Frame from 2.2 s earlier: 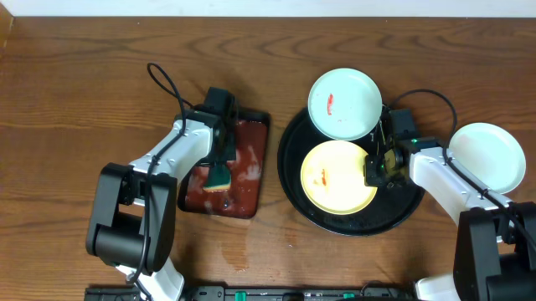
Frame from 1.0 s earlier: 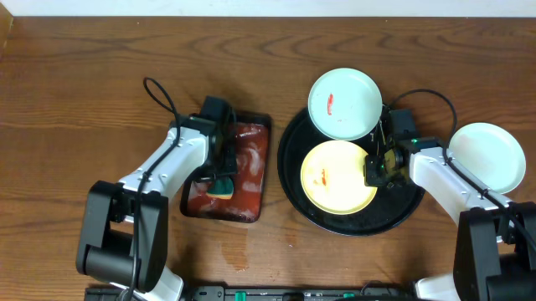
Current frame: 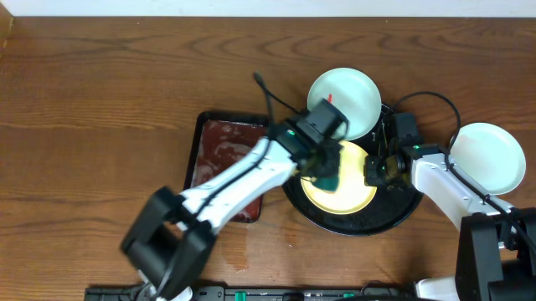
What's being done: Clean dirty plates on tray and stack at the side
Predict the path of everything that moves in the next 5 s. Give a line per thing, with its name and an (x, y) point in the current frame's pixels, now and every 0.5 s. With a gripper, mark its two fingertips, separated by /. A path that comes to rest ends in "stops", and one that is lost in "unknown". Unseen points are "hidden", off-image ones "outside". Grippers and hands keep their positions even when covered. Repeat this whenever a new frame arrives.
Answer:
green and yellow sponge: (327, 172) (331, 186) (309, 173) (327, 178) (326, 180) (289, 168) (247, 156) (222, 162) (223, 170) (225, 174) (225, 174)
yellow plate: (339, 177) (338, 176) (331, 173) (331, 173) (331, 173) (331, 173) (334, 175) (344, 161) (344, 159) (334, 162) (337, 152)
robot's left gripper: (329, 168)/(332, 168) (327, 185)/(329, 185) (297, 167)/(299, 167) (338, 173)/(340, 173) (323, 182)/(325, 182) (291, 165)/(293, 166) (240, 144)/(243, 144) (216, 158)/(219, 158) (214, 159)/(226, 157) (197, 150)/(230, 144) (192, 149)/(228, 142)
robot's right gripper: (374, 175)/(374, 175) (373, 177)/(373, 177) (367, 178)/(367, 178) (367, 177)/(367, 177) (368, 177)/(368, 177) (365, 178)/(365, 178) (366, 178)/(366, 178) (384, 155)/(384, 155) (384, 146)/(384, 146) (367, 147)/(367, 147) (366, 144)/(366, 144)

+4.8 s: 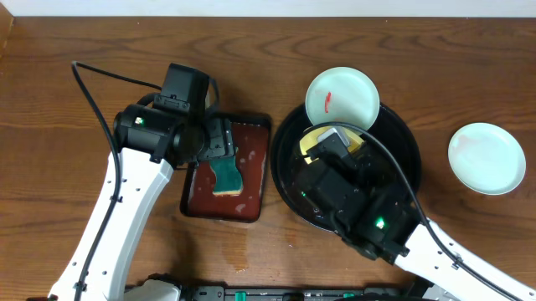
yellow plate: (335, 153) (340, 151) (341, 151) (343, 151) (338, 151) (336, 151) (339, 150) (354, 146) (395, 143) (441, 151) (487, 158)
robot's right gripper: (366, 145)/(366, 145) (364, 144)/(364, 144) (365, 144)/(365, 144) (365, 144)/(365, 144) (364, 144)/(364, 144) (365, 142)/(365, 142) (369, 142)/(369, 142) (377, 140)/(377, 140) (462, 145)/(462, 145) (534, 181)/(534, 181) (507, 133)/(518, 150)

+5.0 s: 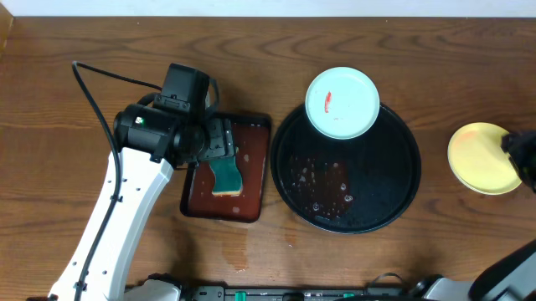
pale green plate: (343, 103) (343, 103) (344, 103) (346, 128) (348, 152) (349, 167) stops
robot's left gripper: (192, 149)/(228, 143) (192, 149)/(228, 143) (192, 149)/(228, 143) (192, 149)/(228, 143) (192, 149)/(228, 143) (192, 149)/(228, 143) (192, 149)/(228, 143) (208, 156)/(236, 152) (223, 171)/(230, 170) (218, 170)/(237, 167) (216, 155)/(234, 153)
robot's right gripper: (507, 133)/(518, 150) (377, 113)/(396, 113) (370, 117)/(379, 117) (381, 134)/(381, 134) (380, 173)/(394, 178) (384, 164)/(400, 166) (382, 165)/(382, 165) stops

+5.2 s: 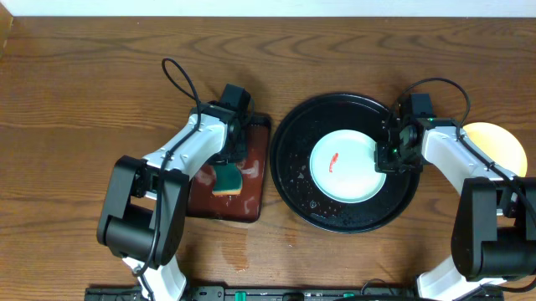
green and yellow sponge: (227, 176) (227, 176) (228, 181) (229, 182) (227, 188) (238, 178) (265, 154) (308, 154) (330, 163) (331, 166) (332, 169)
rectangular tub of reddish water: (226, 166) (226, 168) (226, 168) (225, 170) (224, 173) stops
robot's left gripper: (220, 157)/(230, 156) (213, 161)/(233, 160) (217, 183)/(236, 180) (229, 187)/(231, 186) (217, 180)/(236, 177) (223, 180)/(225, 179) (239, 148)/(241, 148) (317, 145)/(319, 146) (341, 168)/(343, 168) (303, 164)/(305, 164) (328, 161)/(330, 161)

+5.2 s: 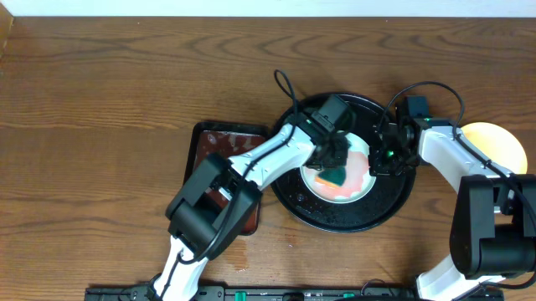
green and yellow sponge: (332, 171) (334, 173) (305, 170) (309, 169) (307, 171) (304, 173) (270, 156) (231, 165) (219, 180) stops
pale green plate: (338, 167) (337, 169) (330, 171) (328, 171) (328, 171) (328, 171) (331, 170) (339, 165) (343, 158) (340, 154) (339, 150)
robot's left gripper: (338, 162)/(339, 162) (335, 170)/(337, 170) (291, 163)/(293, 162) (325, 162)/(327, 162) (340, 179)/(341, 179) (296, 166)/(297, 166) (271, 143)/(273, 143) (217, 167)/(219, 167) (208, 166)/(228, 161) (193, 160)/(228, 150) (193, 160)/(228, 150)
robot's right gripper: (372, 172)/(372, 172) (370, 172)/(370, 172) (364, 174)/(364, 174) (363, 175)/(363, 175) (363, 175)/(363, 175) (363, 175)/(363, 175) (364, 176)/(364, 176) (376, 156)/(376, 156) (381, 150)/(381, 150) (370, 150)/(370, 150) (373, 147)/(373, 147)

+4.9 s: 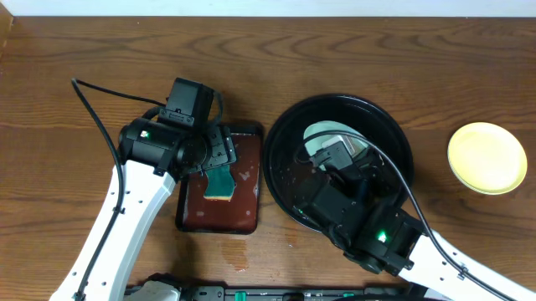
pale green plate: (338, 150) (343, 147) (341, 153) (341, 154) (341, 154) (340, 153) (341, 152) (392, 146) (476, 136) (487, 151) (486, 156)
robot's right gripper: (372, 147)/(372, 147) (375, 146)/(375, 146) (363, 151)/(363, 151) (365, 150)/(365, 150) (365, 150)/(365, 150) (366, 150)/(366, 150) (373, 146)/(373, 146) (409, 140)/(409, 140) (522, 158)/(522, 158) (527, 170)/(533, 181) (461, 107)/(477, 116)

